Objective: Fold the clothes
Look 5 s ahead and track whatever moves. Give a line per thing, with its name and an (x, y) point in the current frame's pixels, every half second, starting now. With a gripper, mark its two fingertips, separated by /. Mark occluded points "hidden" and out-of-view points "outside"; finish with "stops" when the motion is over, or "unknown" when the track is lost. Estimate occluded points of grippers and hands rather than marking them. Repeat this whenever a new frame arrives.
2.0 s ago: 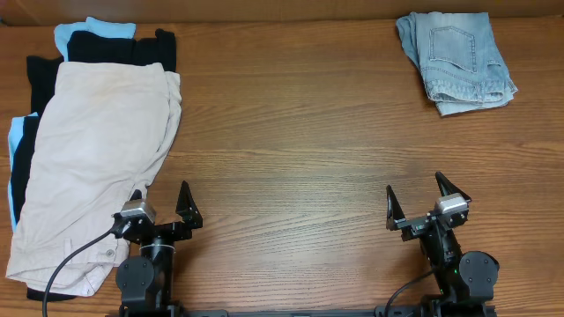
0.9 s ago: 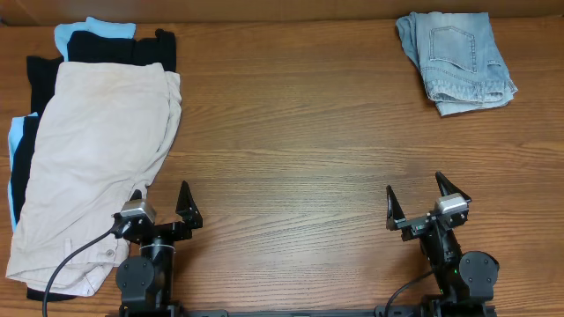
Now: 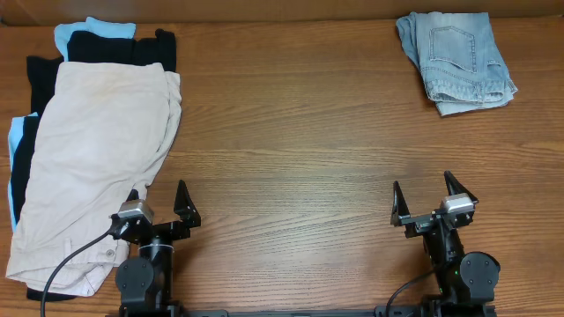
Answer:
beige shorts: (95, 172) (95, 172) (95, 172) (95, 172) (95, 172) (95, 172) (95, 172) (95, 172) (97, 170) (115, 161) (163, 141)
robot's left gripper: (138, 192)/(181, 182) (133, 188)/(179, 180) (88, 181)/(150, 173) (100, 132)/(161, 127) (126, 127)/(173, 124) (23, 132)/(64, 112) (40, 148)/(78, 133) (40, 152)/(50, 147) (63, 146)/(63, 146) (130, 96)/(130, 96) (293, 99)/(293, 99)
robot's right gripper: (397, 182)/(445, 172) (400, 179)/(453, 165) (418, 188)/(484, 167) (400, 144)/(453, 114) (361, 115)/(391, 105) (355, 118)/(382, 113) (357, 129)/(386, 128) (359, 126)/(388, 124) (359, 121)/(389, 119) (373, 105)/(400, 109) (458, 88)/(480, 105)

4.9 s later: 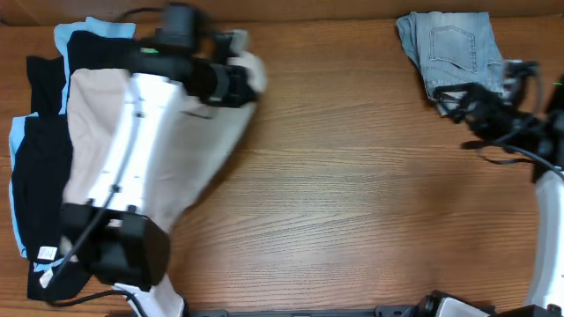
beige shorts: (154, 141) (196, 143) (239, 145) (256, 146) (256, 148) (256, 149) (257, 155) (265, 172) (270, 181) stops
robot's left gripper: (261, 95)/(261, 95) (361, 131)/(385, 145) (232, 23)/(278, 29) (139, 42)/(184, 33) (126, 53)/(174, 44) (124, 59)/(172, 50) (124, 56)/(172, 48) (125, 57)/(173, 50) (177, 40)/(223, 49) (228, 66)/(260, 66) (231, 86)/(252, 84)
robot's right gripper: (436, 92)/(458, 107) (509, 92)/(528, 115) (456, 91)/(480, 101) (285, 98)/(315, 82) (260, 132)/(288, 121) (275, 148)/(284, 146) (313, 170)/(313, 169) (341, 249)/(349, 249) (326, 183)/(364, 187) (360, 151)/(397, 161) (360, 150)/(398, 159)

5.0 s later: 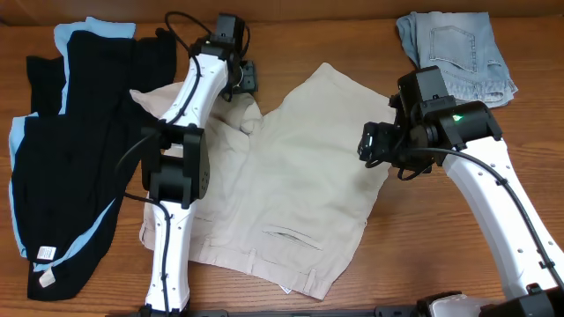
beige shorts: (270, 181) (270, 181) (268, 172) (270, 164) (270, 164) (270, 164) (270, 164) (269, 164) (267, 157) (261, 129) (268, 145)
robot's left gripper: (231, 86)/(252, 84) (243, 79)/(243, 79) (278, 56)/(278, 56) (312, 59)/(331, 66) (250, 66)/(290, 75) (246, 112)/(288, 116) (249, 175)/(287, 181) (235, 195)/(274, 199) (231, 194)/(270, 195) (215, 134)/(251, 139) (218, 129)/(253, 143)
robot's right gripper: (360, 150)/(398, 159) (360, 150)/(398, 159) (360, 149)/(397, 157) (358, 132)/(395, 139) (366, 134)/(398, 144) (353, 131)/(385, 137) (355, 124)/(388, 130) (354, 110)/(387, 114) (352, 133)/(383, 137) (356, 157)/(388, 165) (349, 203)/(376, 215)

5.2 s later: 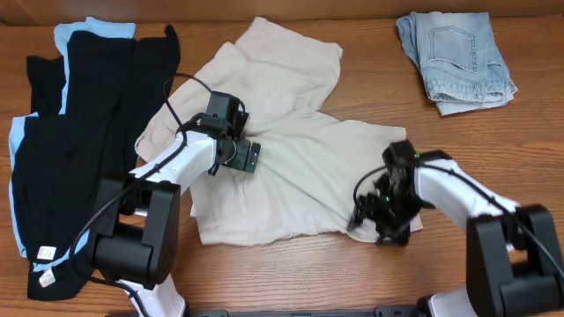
beige shorts: (271, 150) (276, 165) (279, 171) (279, 171) (279, 171) (298, 172) (318, 173) (339, 174) (340, 174) (326, 166) (302, 152)
robot's left gripper: (215, 152)/(251, 161) (208, 199)/(247, 198) (205, 137)/(249, 136) (195, 128)/(240, 127) (191, 126)/(237, 126) (190, 126)/(236, 126) (193, 120)/(238, 120) (210, 127)/(250, 127) (229, 138)/(250, 137) (221, 111)/(244, 110) (168, 94)/(208, 92)
robot's right gripper: (349, 230)/(377, 244) (354, 156)/(386, 165) (338, 88)/(370, 92) (320, 74)/(346, 76) (316, 89)/(340, 92) (333, 93)/(334, 93) (409, 128)/(409, 128) (410, 122)/(437, 137) (419, 109)/(443, 122) (406, 107)/(431, 119) (385, 101)/(411, 110)

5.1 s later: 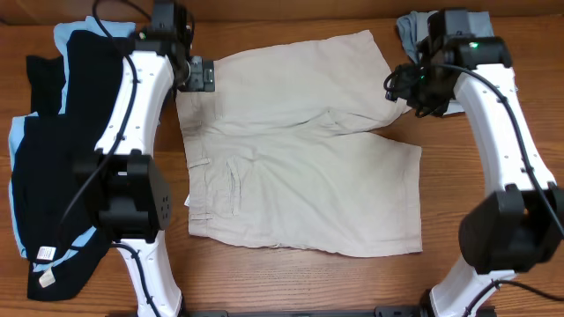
robot's left gripper: (164, 84)/(206, 82) (161, 82)/(214, 79) (161, 211)/(201, 191) (198, 228)/(217, 201) (207, 237)/(219, 220) (212, 231)/(212, 231) (207, 244)/(227, 226) (197, 258)/(219, 235) (188, 259)/(211, 228) (197, 248)/(210, 231) (204, 237)/(205, 237)
robot's right gripper: (389, 93)/(416, 104) (438, 99)/(483, 127) (435, 147)/(479, 182) (405, 181)/(444, 211) (403, 185)/(441, 216) (393, 206)/(428, 236) (387, 213)/(418, 244) (385, 206)/(418, 238) (385, 204)/(418, 234) (385, 214)/(415, 244) (388, 227)/(409, 254)

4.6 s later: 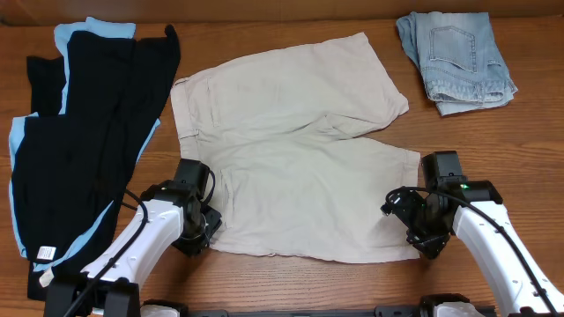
beige shorts: (293, 153) (293, 153) (293, 153) (293, 153) (294, 148) (294, 132) (293, 145) (291, 162) (290, 161) (284, 157) (279, 156)
robot's left gripper: (200, 244)/(209, 232) (204, 237)/(204, 237) (204, 237)/(204, 236) (204, 237)/(204, 236) (201, 233)/(202, 233) (193, 198)/(193, 198) (177, 214)/(177, 214) (184, 219)/(185, 218) (183, 174)/(183, 173) (176, 165)/(176, 164) (132, 170)/(172, 146)
robot's right gripper: (385, 214)/(415, 244) (389, 232)/(409, 259) (391, 253)/(406, 274) (388, 254)/(395, 264) (396, 240)/(396, 240) (431, 163)/(431, 164) (446, 177)/(446, 177) (431, 150)/(431, 150) (387, 106)/(388, 106) (368, 87)/(368, 87) (364, 97)/(400, 108)

